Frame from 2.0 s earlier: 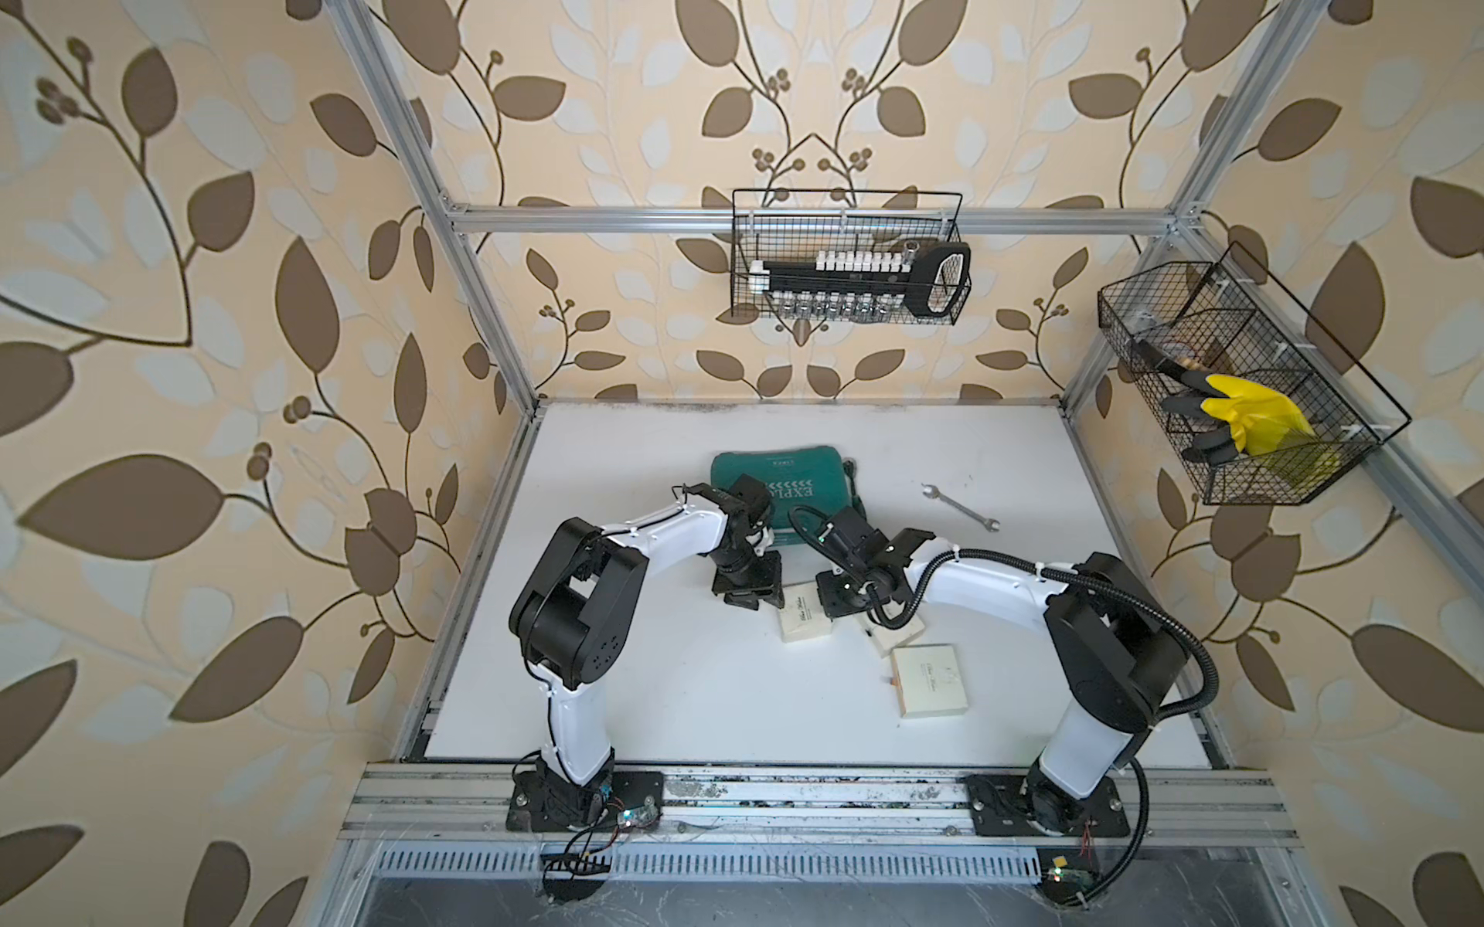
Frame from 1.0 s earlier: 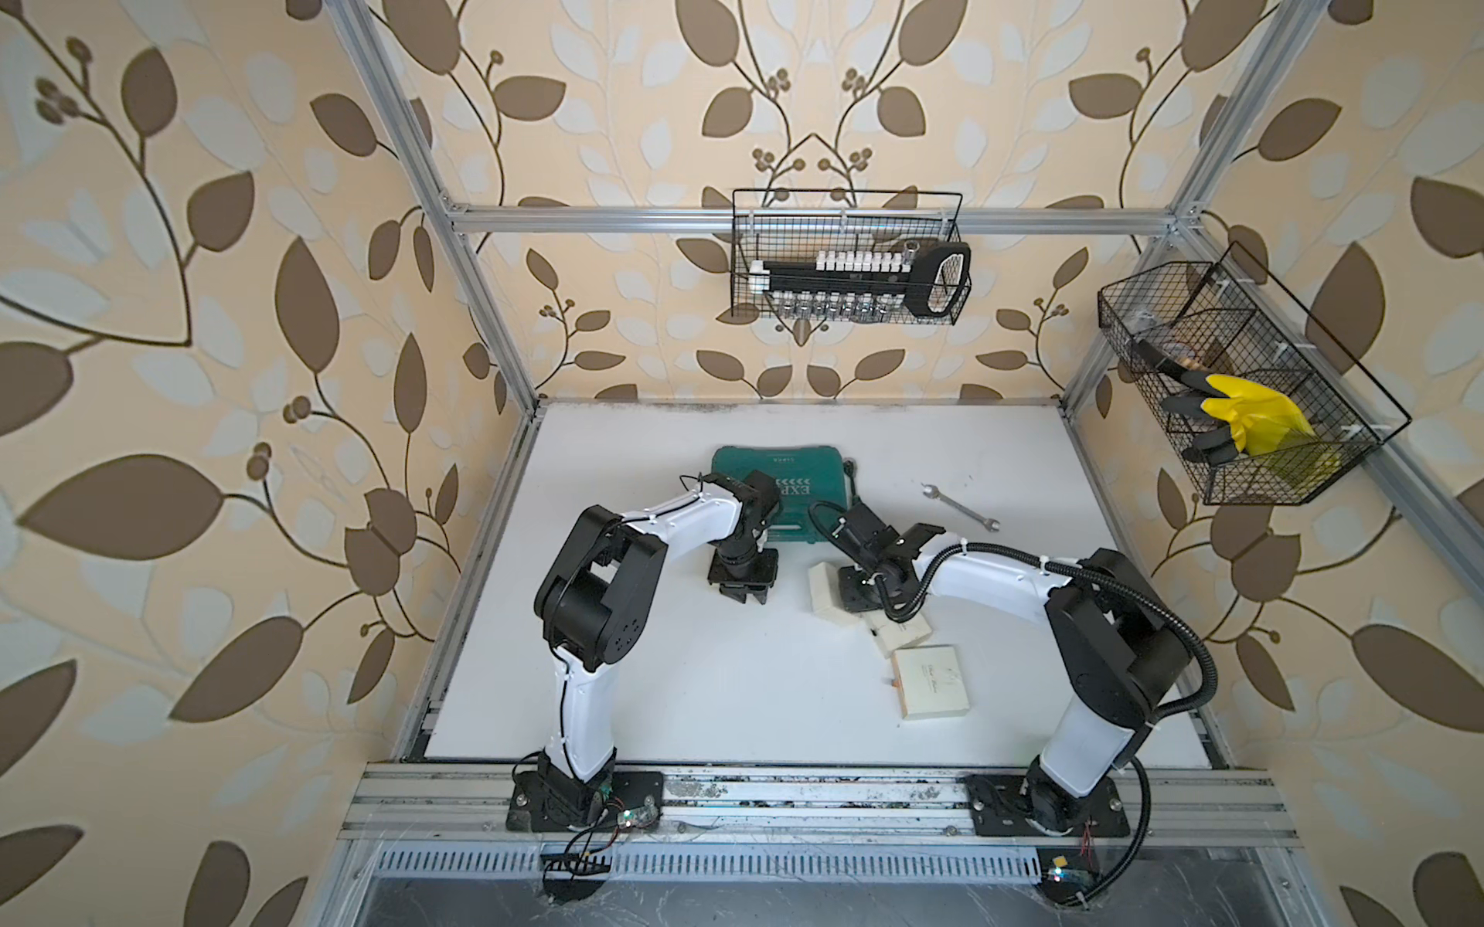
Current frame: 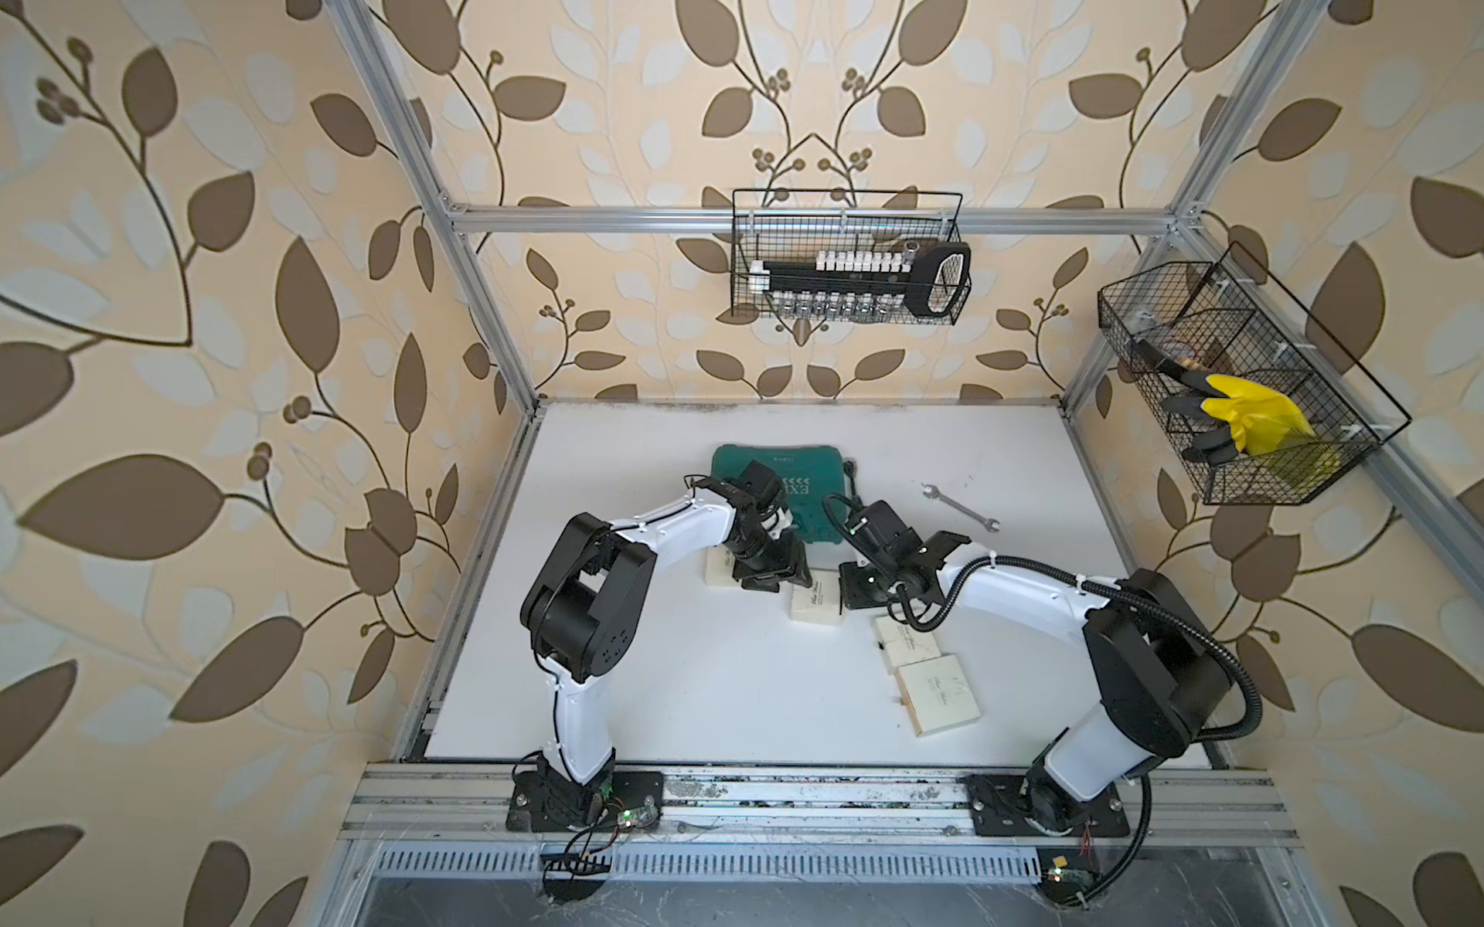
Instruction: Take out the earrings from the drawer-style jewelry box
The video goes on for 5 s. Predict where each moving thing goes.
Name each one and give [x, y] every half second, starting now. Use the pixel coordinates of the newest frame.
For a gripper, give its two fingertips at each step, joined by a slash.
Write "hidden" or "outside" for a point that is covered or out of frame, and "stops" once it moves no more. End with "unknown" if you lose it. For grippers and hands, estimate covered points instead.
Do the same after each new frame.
small cream drawer-style jewelry box: [814, 598] [814, 598] [816, 598] [820, 596] [824, 595] [828, 594] [838, 595] [852, 597] stops
robot's right gripper: [844, 592]/[852, 591] [843, 596]/[851, 595] [846, 596]/[854, 595] [852, 592]/[859, 591] [856, 590]/[863, 590] [860, 589]/[867, 589] [864, 587]/[870, 587] [899, 599]/[905, 598] [885, 594]/[891, 593] stops

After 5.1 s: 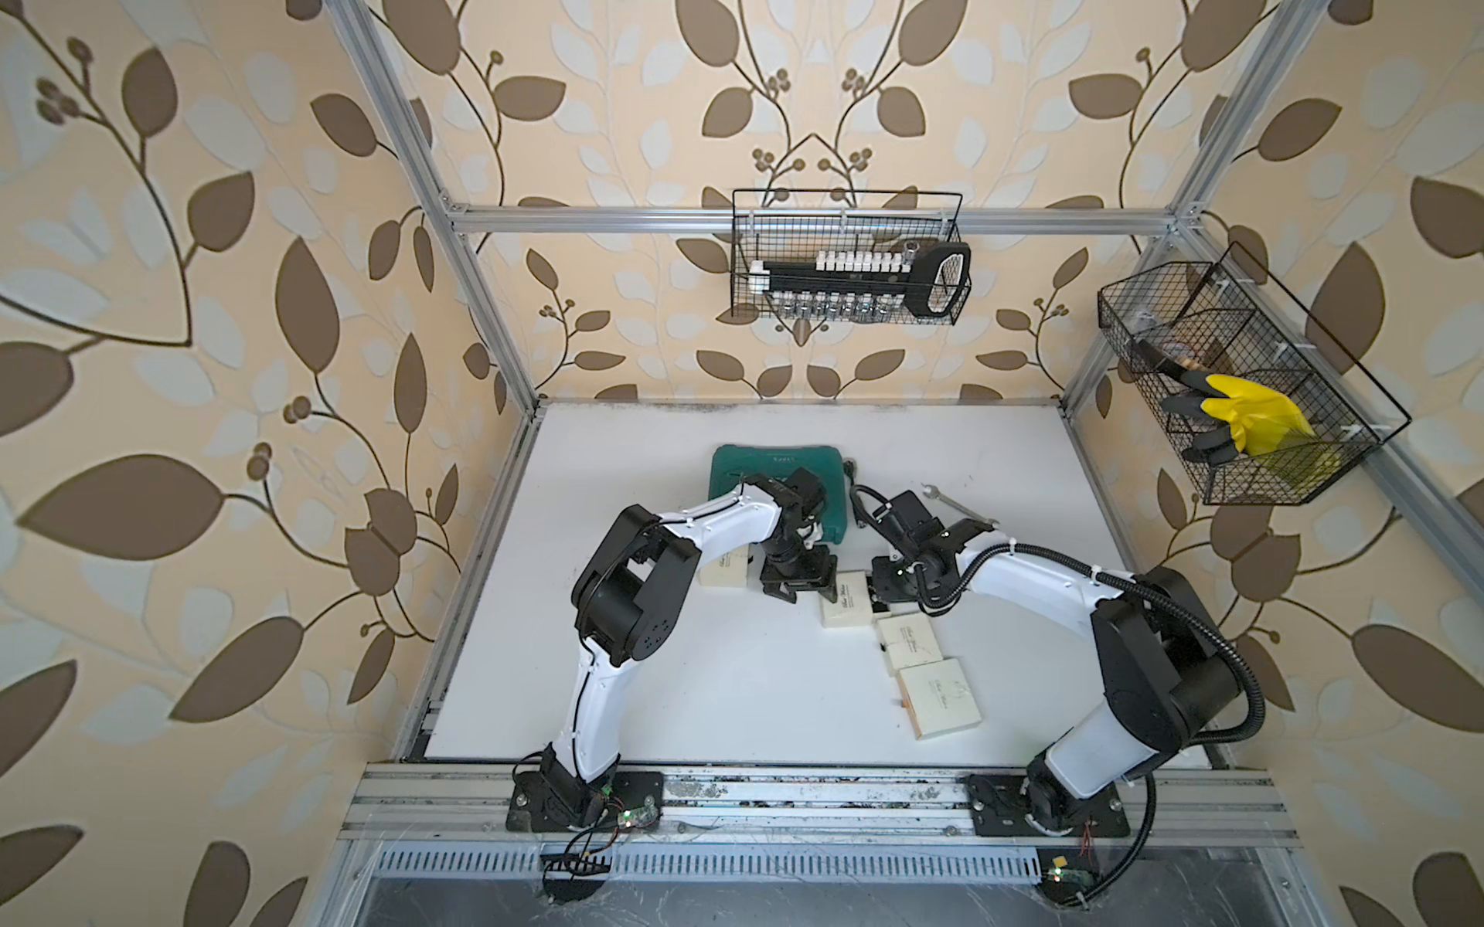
robot's right gripper: [883, 589]/[893, 588] [889, 591]/[897, 590] [896, 590]/[904, 590] [896, 589]/[905, 588] [886, 581]/[897, 580] [876, 587]/[886, 586] [870, 585]/[879, 583] [873, 584]/[877, 583] [881, 570]/[883, 570] [933, 557]/[936, 557] [930, 575]/[936, 576]

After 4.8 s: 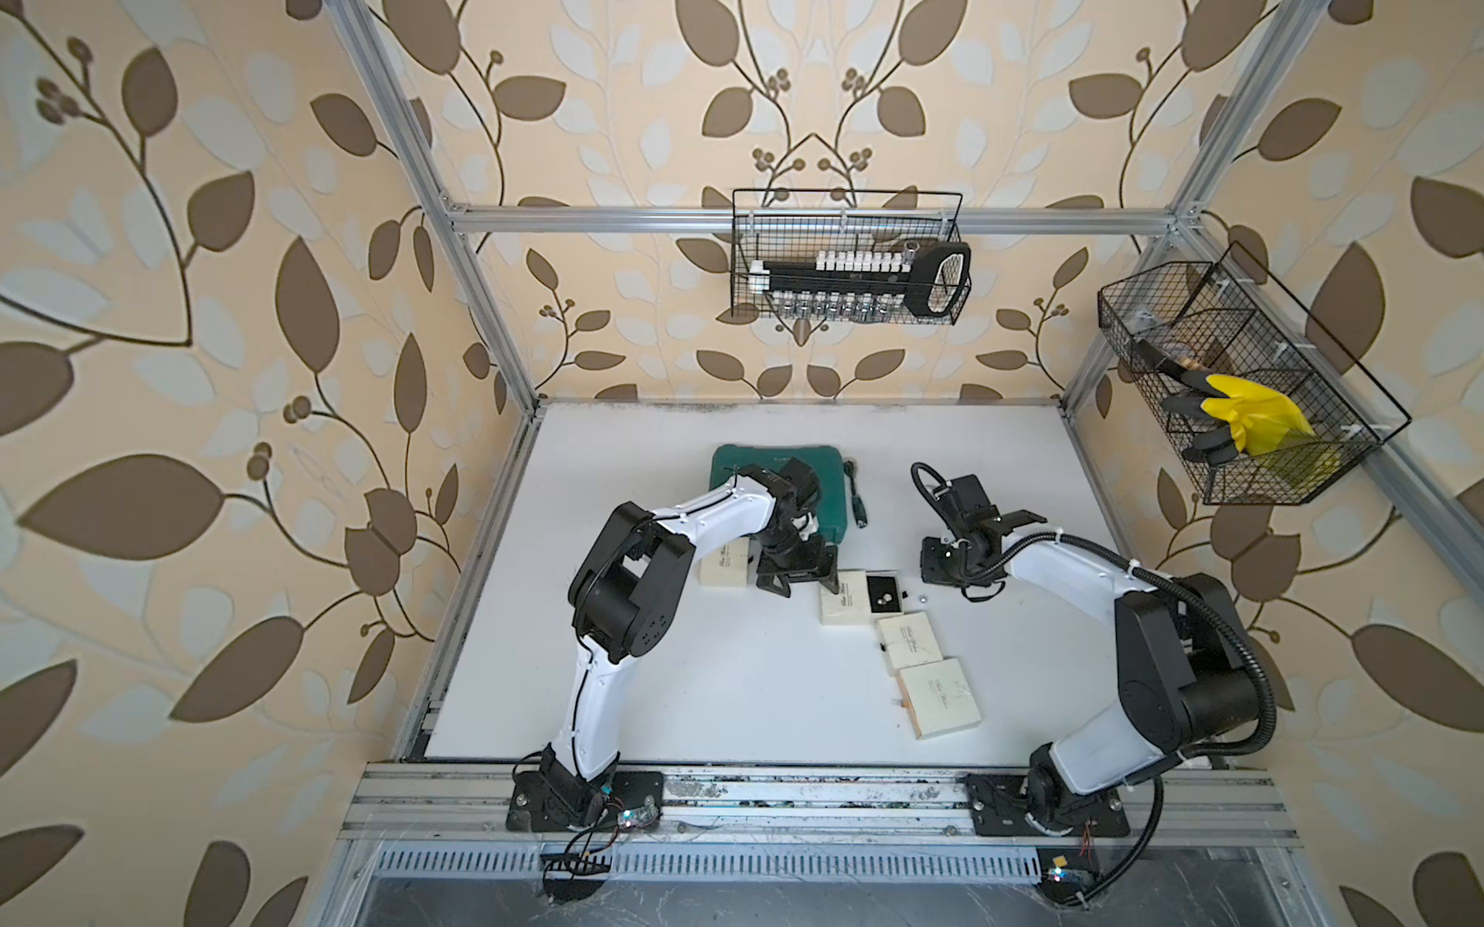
robot's right gripper: [934, 572]/[937, 573] [925, 574]/[935, 575] [886, 574]/[897, 573] [875, 601]/[885, 598] [876, 604]/[885, 601] [873, 603]/[878, 601] [879, 586]/[880, 586] [878, 584]/[887, 583] [876, 593]/[887, 591] stops

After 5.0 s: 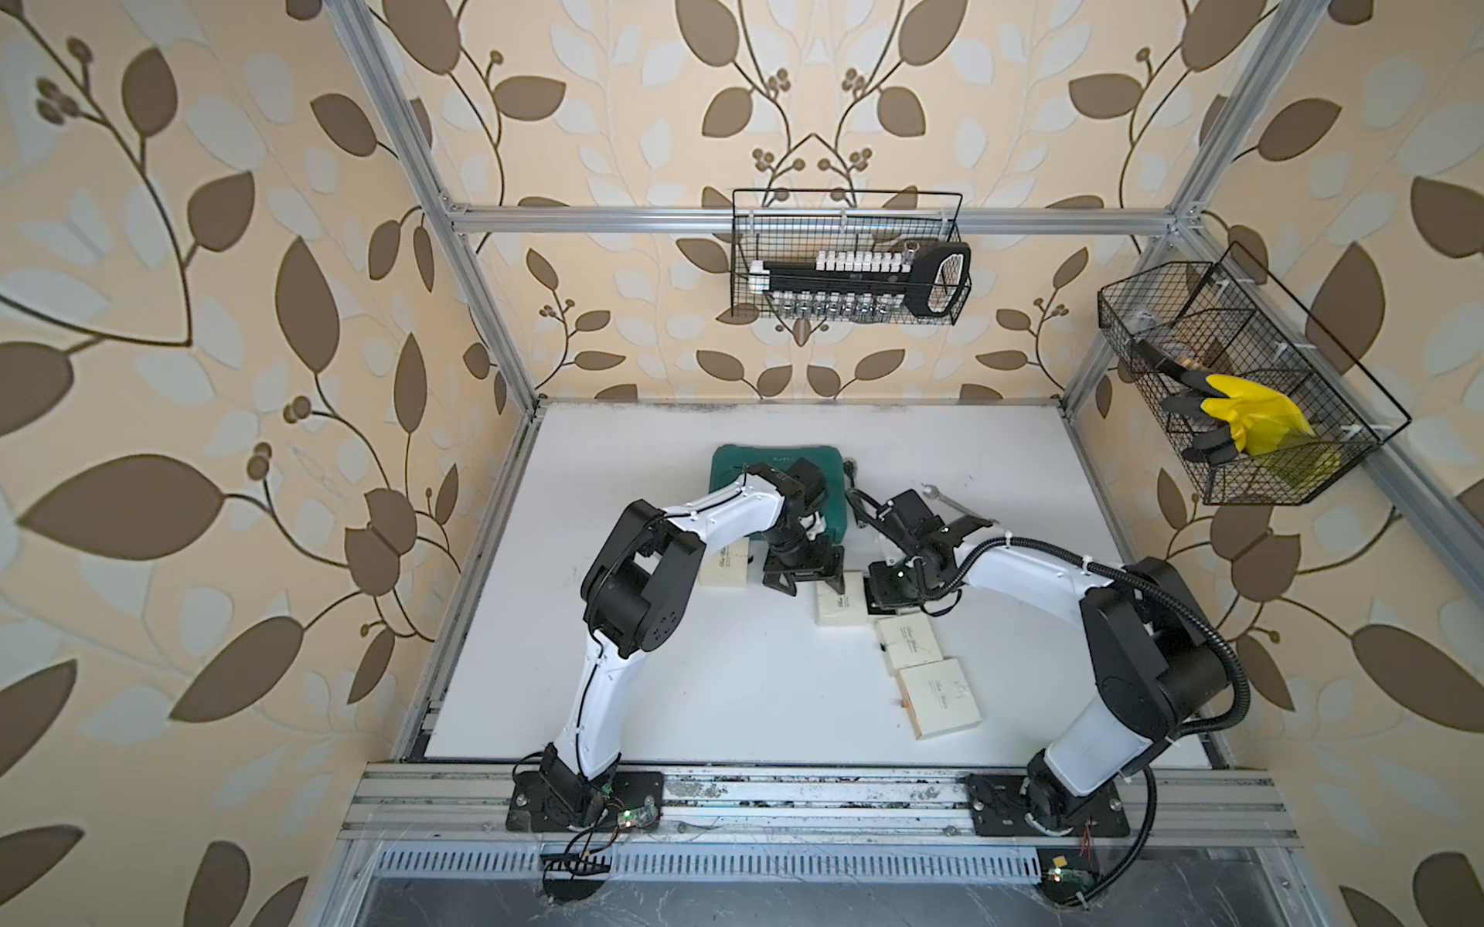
robot's right gripper: [876, 599]/[884, 599] [874, 595]/[881, 594] [878, 603]/[889, 602] [875, 609]/[886, 608] [876, 606]/[879, 606] [877, 593]/[878, 593] [869, 592]/[879, 591] [864, 599]/[874, 598] [866, 593]/[870, 593] [875, 576]/[877, 575] [931, 555]/[933, 555]

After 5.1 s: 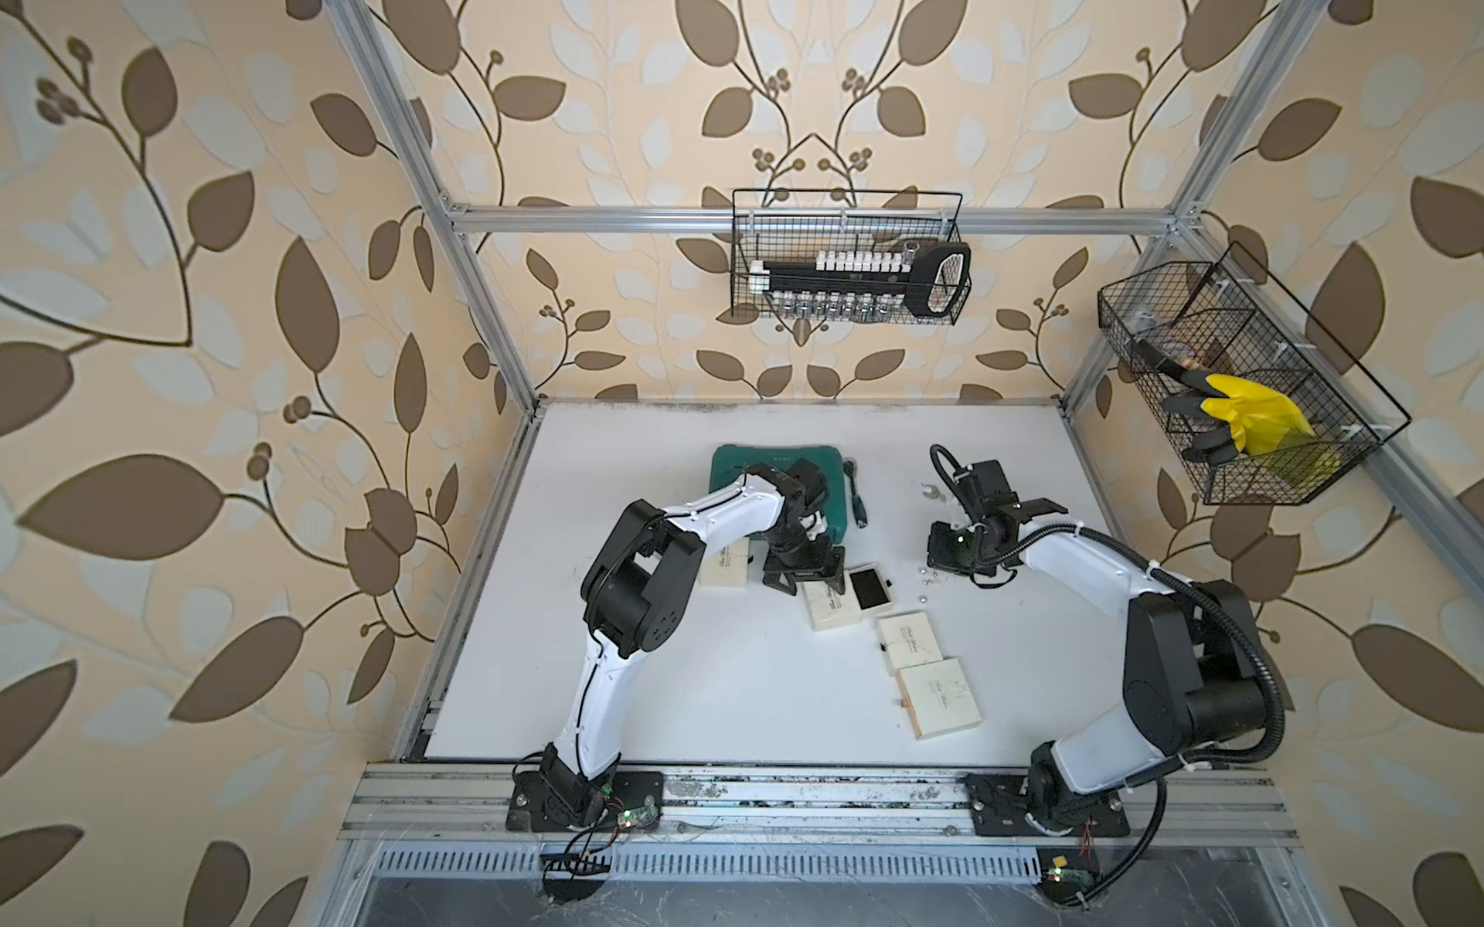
small cream drawer-style jewelry box: [846, 598] [846, 598] [844, 599] [836, 602] [829, 606] [824, 607] stops
robot's right gripper: [933, 560]/[935, 560] [927, 569]/[936, 571] [899, 575]/[909, 576] [858, 601]/[868, 601] [848, 607]/[858, 607] [870, 589]/[881, 590] [851, 613]/[861, 614] [837, 600]/[849, 601] [848, 571]/[876, 572] [854, 579]/[884, 580] [853, 599]/[882, 600]

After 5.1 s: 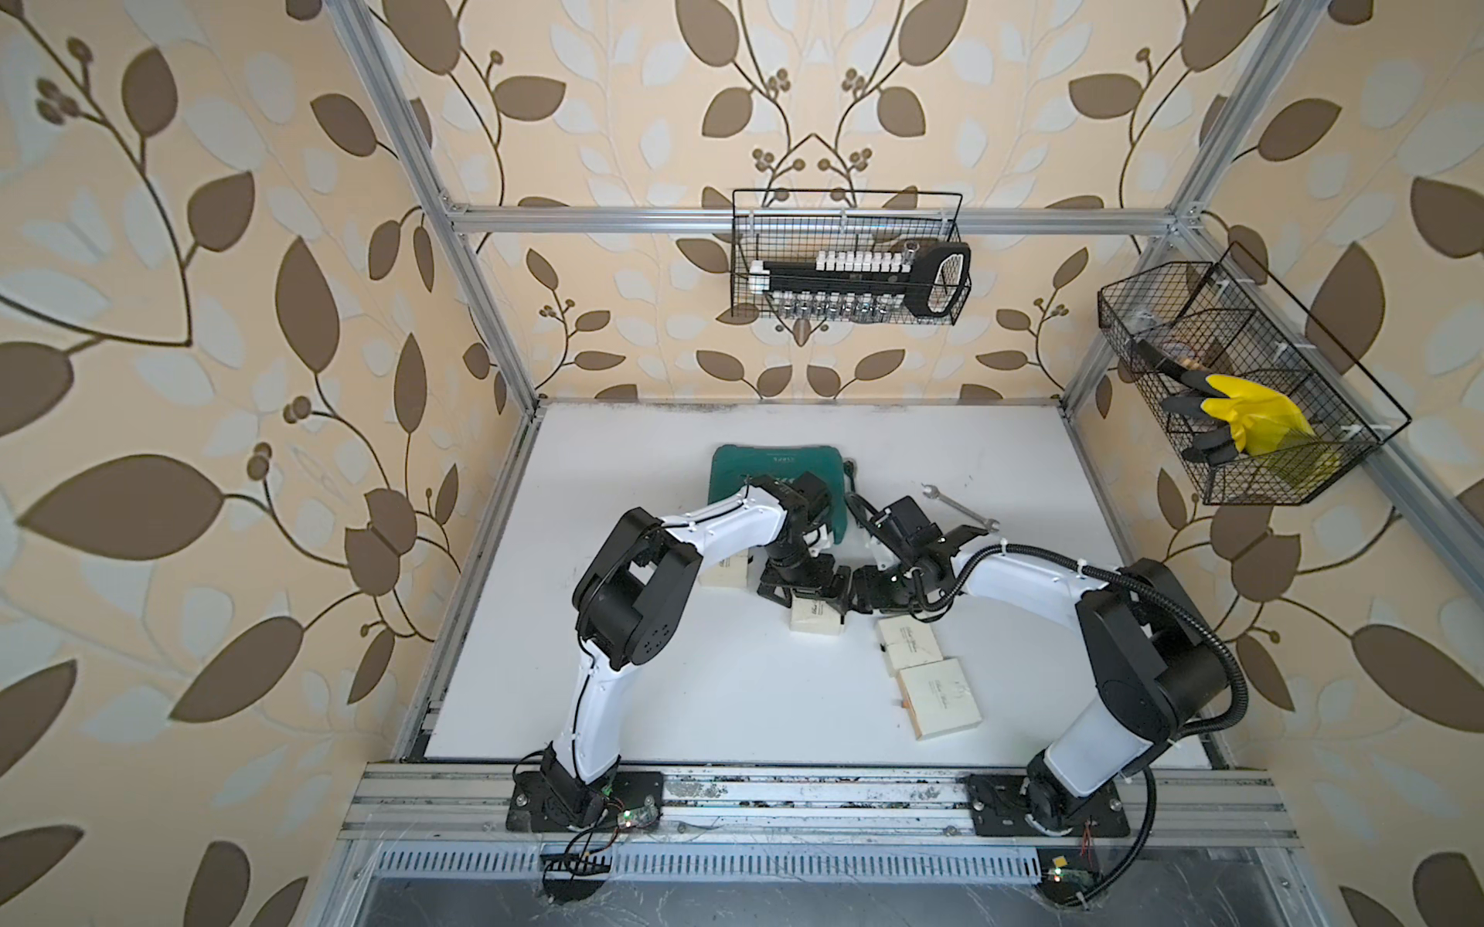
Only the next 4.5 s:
small cream drawer-style jewelry box: [816, 610] [809, 610] [803, 610] [784, 593] [777, 586] stops
small cream drawer-style jewelry box: [909, 642] [909, 642] [909, 642] [909, 642] [909, 642] [890, 633] [874, 629] [865, 626] [856, 623] [848, 619]
robot's left gripper: [797, 603]/[846, 611] [787, 602]/[837, 611] [783, 603]/[833, 614] [755, 567]/[805, 584] [800, 541]/[852, 545] [802, 554]/[853, 556] [806, 557]/[857, 558] [836, 586]/[882, 590] [836, 598]/[883, 604] [822, 609]/[868, 617]
robot's right gripper: [848, 604]/[877, 605] [834, 604]/[859, 605] [852, 582]/[881, 582] [881, 573]/[914, 574] [921, 616]/[958, 621] [888, 624]/[918, 627] [853, 572]/[880, 574] [899, 640]/[930, 642] [880, 623]/[909, 625] [860, 590]/[889, 593]

